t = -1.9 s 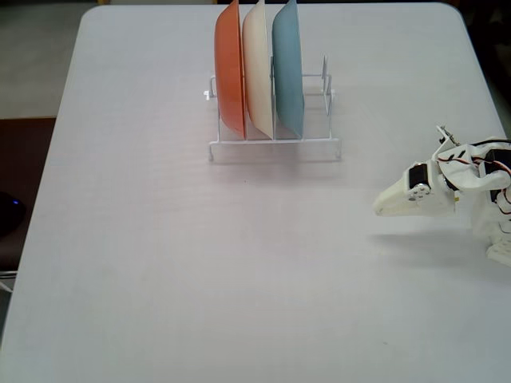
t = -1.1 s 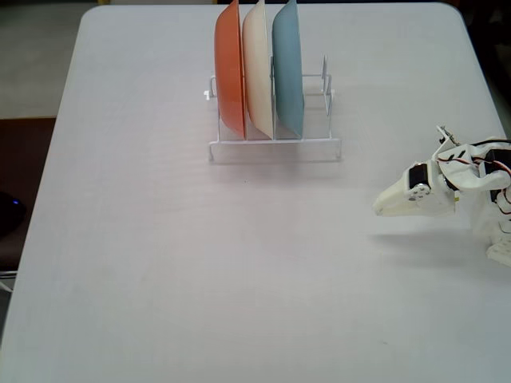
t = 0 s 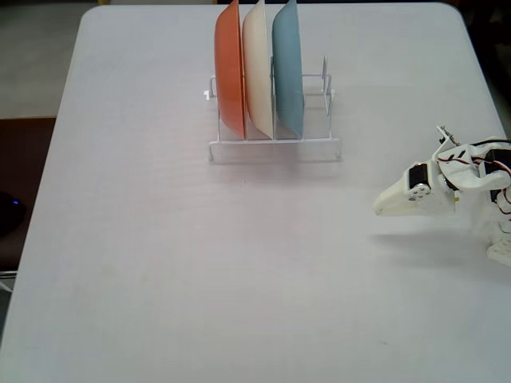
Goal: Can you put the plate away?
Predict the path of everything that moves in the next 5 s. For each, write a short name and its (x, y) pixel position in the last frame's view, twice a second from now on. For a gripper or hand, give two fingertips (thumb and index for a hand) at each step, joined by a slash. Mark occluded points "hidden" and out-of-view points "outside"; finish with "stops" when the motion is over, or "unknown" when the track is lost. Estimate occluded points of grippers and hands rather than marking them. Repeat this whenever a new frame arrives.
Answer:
yellow plate: hidden hidden hidden hidden (18, 249) (202, 233) (262, 233) (267, 238) (276, 241) (284, 244) (284, 245)
human hand: outside outside outside outside (0, 303)/(32, 321) (164, 265)/(190, 292) (220, 257)/(241, 287) (225, 266)/(245, 292) (235, 271)/(255, 296) (243, 275)/(263, 300) (244, 277)/(263, 302)
gripper: (375, 208)/(375, 208) (375, 208)/(375, 208) (375, 208)/(375, 208) (375, 208)/(375, 208) (375, 208)/(375, 208) (375, 208)/(375, 208) (375, 207)/(375, 207) (353, 163)/(353, 163) (305, 177)/(304, 177) (266, 195)/(265, 195) (248, 211)/(228, 195)

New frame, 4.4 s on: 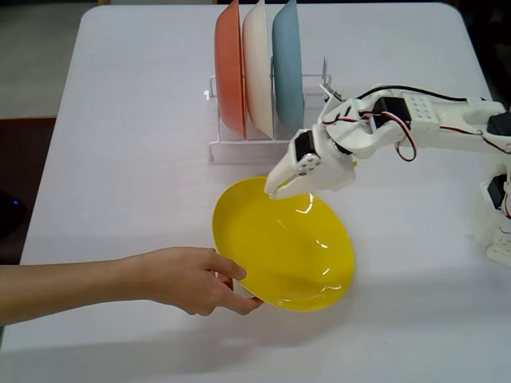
yellow plate: (283, 243) (284, 245) (285, 247) (286, 248) (286, 248) (287, 248) (289, 249) (292, 248) (289, 229) (319, 192) (363, 114)
human hand: (243, 274)/(263, 300) (244, 277)/(263, 301) (245, 279)/(263, 303) (246, 281)/(263, 304) (246, 282)/(264, 305) (248, 282)/(265, 305) (249, 282)/(265, 304) (251, 282)/(264, 305) (258, 284)/(264, 299) (253, 306)/(252, 316) (118, 334)/(115, 347)
gripper: (273, 195)/(272, 194) (250, 207)/(234, 194) (245, 226)/(221, 207) (246, 228)/(221, 211) (245, 232)/(216, 217) (243, 233)/(211, 218) (242, 234)/(211, 219) (246, 225)/(234, 218) (267, 187)/(265, 185) (336, 134)/(335, 133) (387, 57)/(387, 57)

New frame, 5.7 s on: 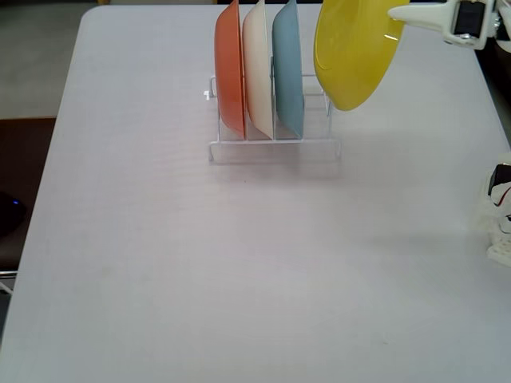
yellow plate: (360, 29) (343, 24) (330, 30) (326, 51) (322, 68) stops
gripper: (389, 11)/(389, 11) (359, 5)/(359, 5) (338, 8)/(338, 8) (329, 34)/(328, 34) (329, 42)/(314, 33) (335, 57)/(310, 44) (350, 60)/(322, 42) (367, 130)/(348, 109) (374, 188)/(362, 171) (369, 194)/(359, 176) (371, 206)/(360, 192)

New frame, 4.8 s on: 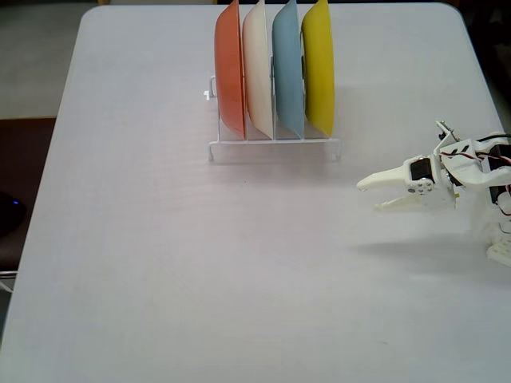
gripper: (370, 201)/(358, 184) (373, 208)/(369, 204) (378, 209)/(378, 208) (382, 212)/(382, 212) stops

